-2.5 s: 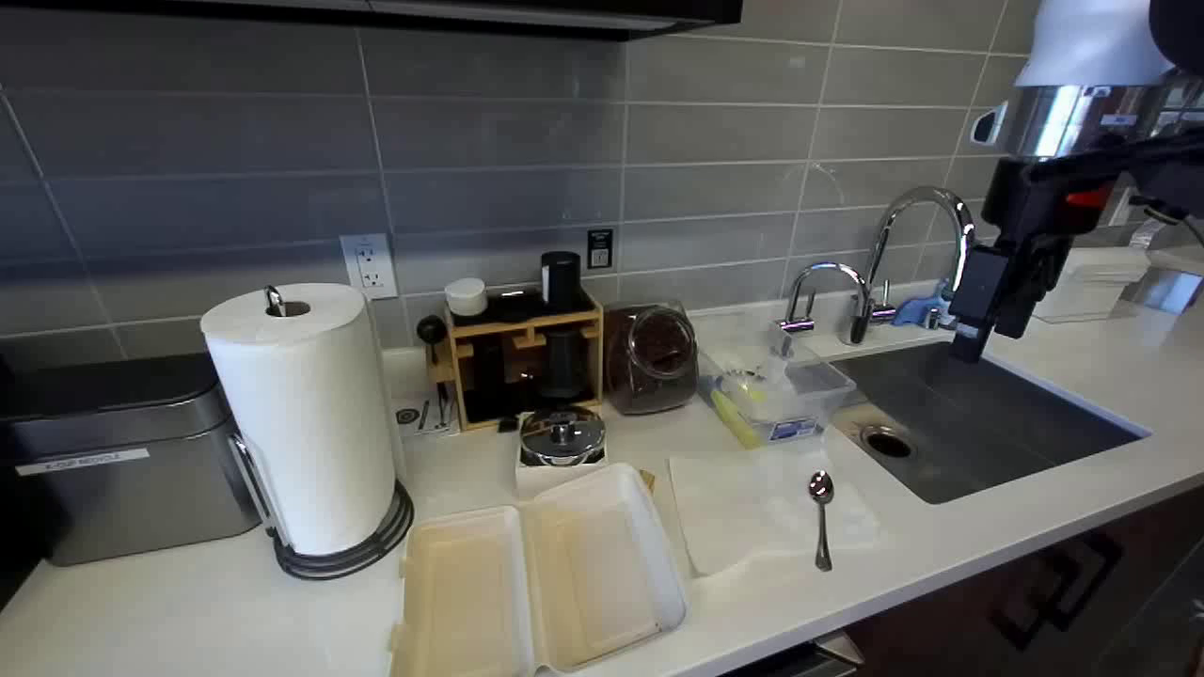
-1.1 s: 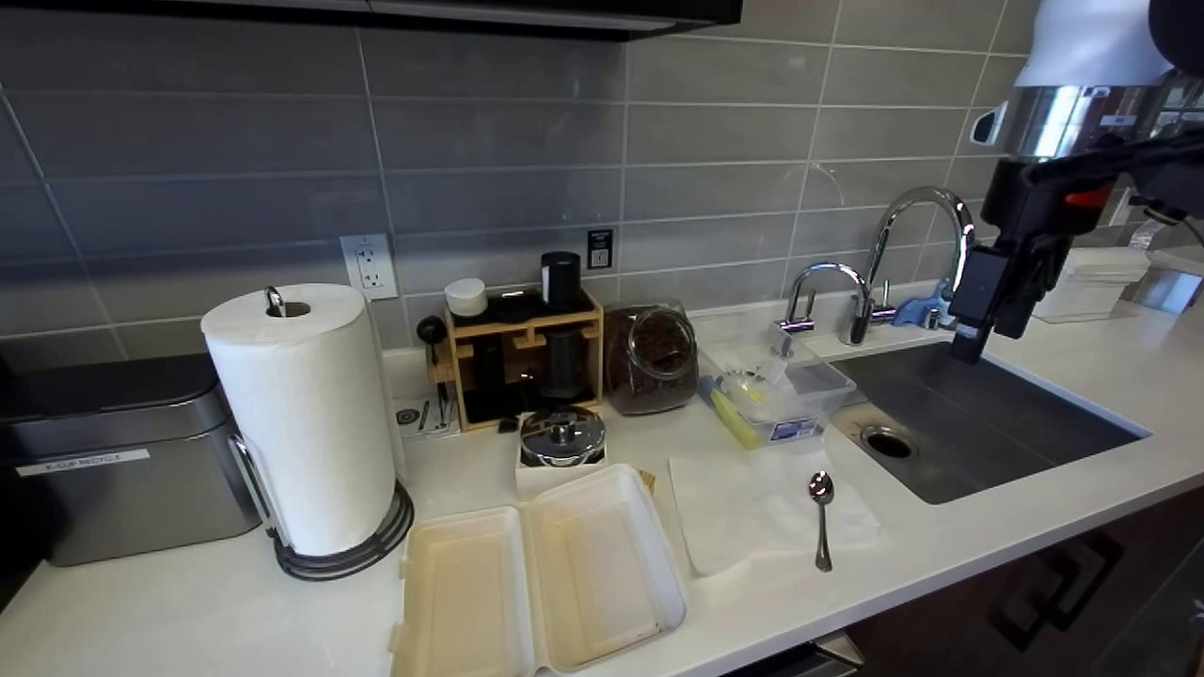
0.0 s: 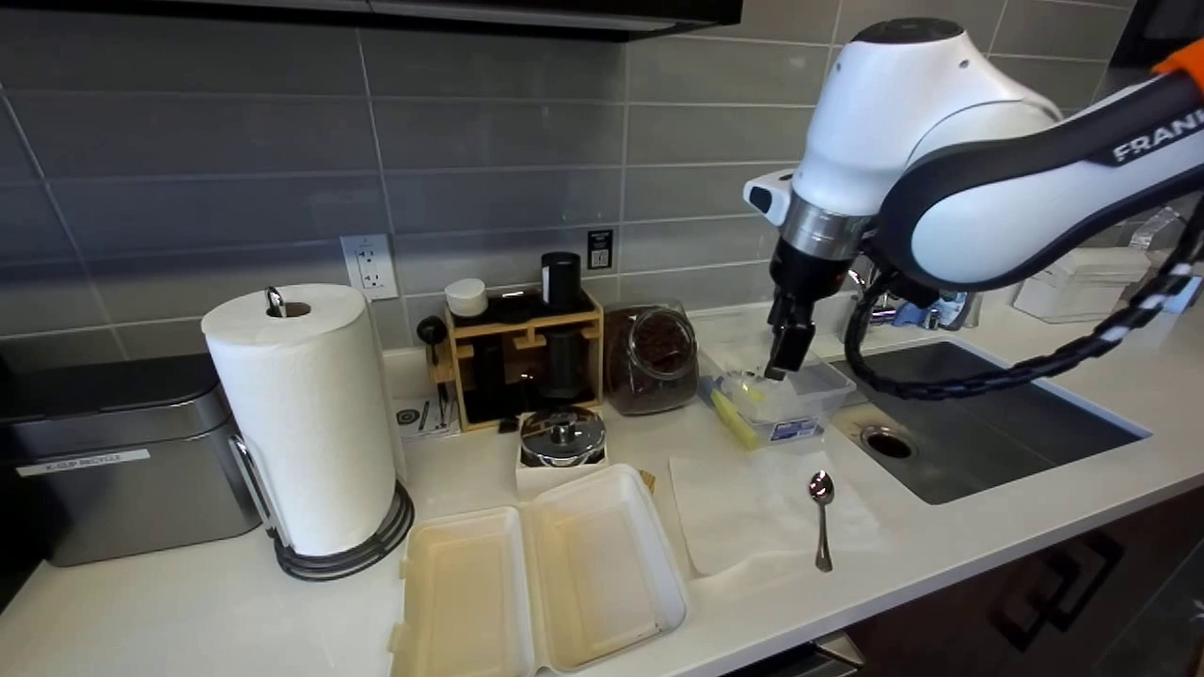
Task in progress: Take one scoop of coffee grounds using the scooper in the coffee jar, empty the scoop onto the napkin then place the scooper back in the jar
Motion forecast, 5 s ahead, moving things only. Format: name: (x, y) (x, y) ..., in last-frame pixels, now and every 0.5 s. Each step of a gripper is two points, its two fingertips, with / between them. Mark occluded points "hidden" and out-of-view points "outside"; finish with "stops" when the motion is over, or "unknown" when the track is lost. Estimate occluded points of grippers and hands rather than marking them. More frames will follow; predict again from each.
gripper: (774, 324)/(774, 374) (715, 314)/(721, 364) (714, 312)/(719, 362) (711, 313)/(717, 362) (687, 327)/(692, 366) (676, 331)/(680, 357) (668, 337)/(672, 359) (665, 341)/(668, 357) (665, 348)/(666, 356) stops

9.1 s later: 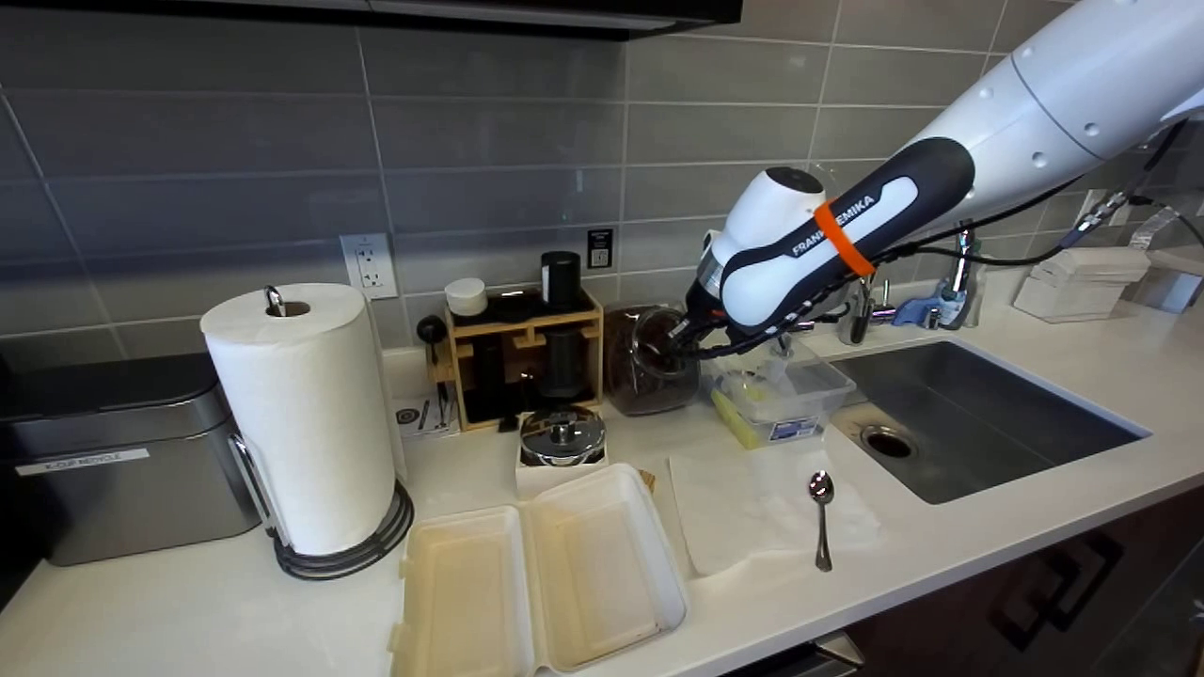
metal coffee scooper: (660, 348) (662, 348) (663, 348) (664, 348) (666, 350) (664, 352) (666, 352) (671, 347) (676, 346) (682, 346) (689, 346)
gripper: (675, 356)/(674, 357) (677, 356)/(676, 356) (681, 357)/(680, 357) (678, 361)/(677, 361) (675, 362)/(674, 362) (673, 359)/(672, 359) (672, 356)/(671, 356) (675, 350)/(675, 349) (675, 343)/(675, 342) (684, 348)/(683, 347) (704, 351)/(703, 350)

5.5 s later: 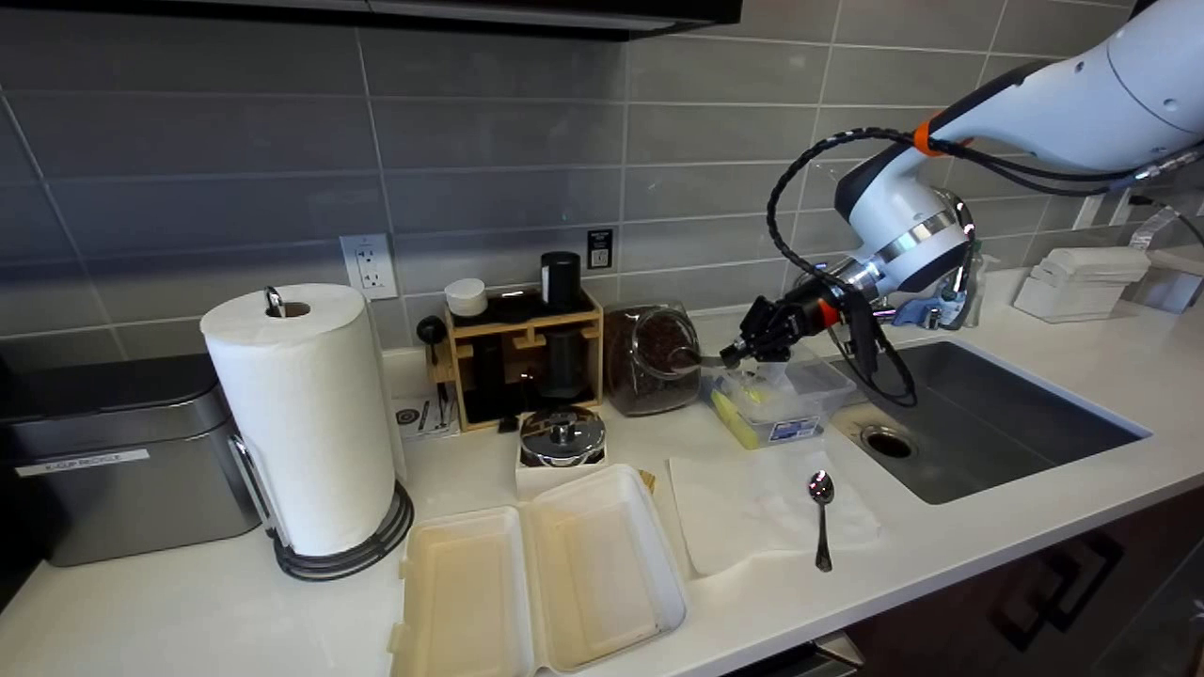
metal coffee scooper: (705, 359) (725, 384) (741, 418) (762, 449) (767, 461) (769, 468) (771, 467) (782, 460) (794, 451) (798, 439) (800, 431)
scoopful of coffee beans: (683, 357) (702, 384) (719, 418) (740, 453) (744, 466) (746, 475) (745, 480) (746, 487) stops
gripper: (727, 363)/(726, 363) (750, 383)/(749, 382) (767, 412)/(767, 411) (787, 441)/(786, 441) (801, 455)/(801, 454) (788, 460)/(787, 460) (791, 454)/(790, 454) (802, 446)/(801, 447) (813, 438)/(812, 439) (815, 425)/(814, 426) (817, 416)/(817, 417)

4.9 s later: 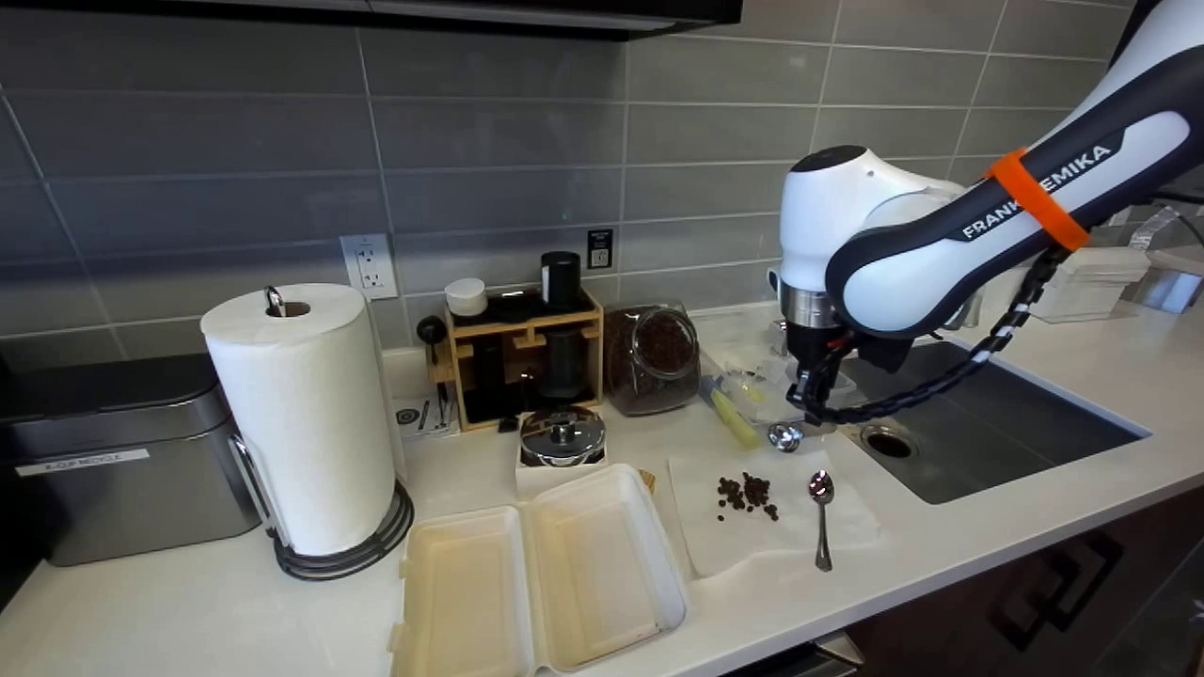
metal coffee scooper: (800, 433) (793, 426) (758, 405) (721, 378) (699, 364) (692, 356) (686, 349) (678, 349) (669, 354) stops
gripper: (815, 420)/(815, 421) (813, 415)/(812, 416) (777, 393)/(775, 393) (739, 372)/(738, 372) (716, 350)/(715, 351) (714, 345)/(713, 346) (697, 341)/(697, 342) (692, 345)/(692, 346) (681, 353)/(680, 354) (672, 357)/(672, 358) (669, 357)/(668, 359)

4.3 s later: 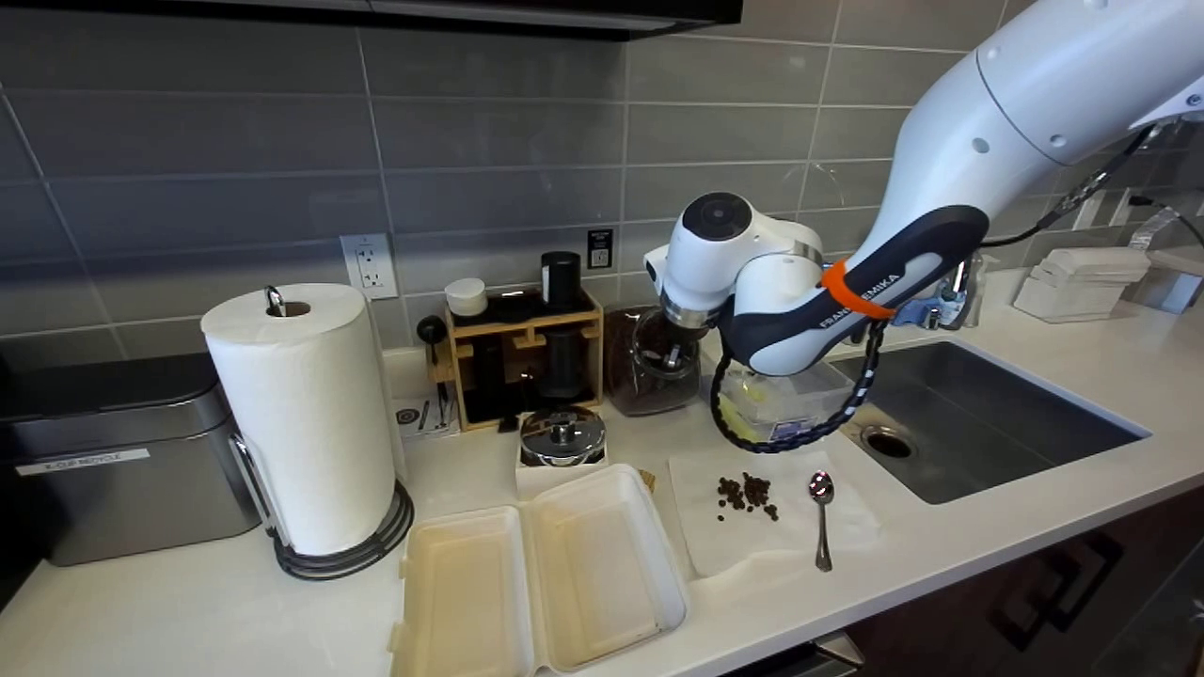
gripper: (675, 356)/(674, 357) (670, 357)/(670, 359) (665, 355)/(665, 356) (660, 350)/(660, 351) (657, 348)/(657, 349) (656, 340)/(655, 366) (659, 321)/(655, 363) (665, 318)/(662, 338) (676, 324)/(676, 324) (717, 330)/(717, 330) (804, 275)/(791, 286)

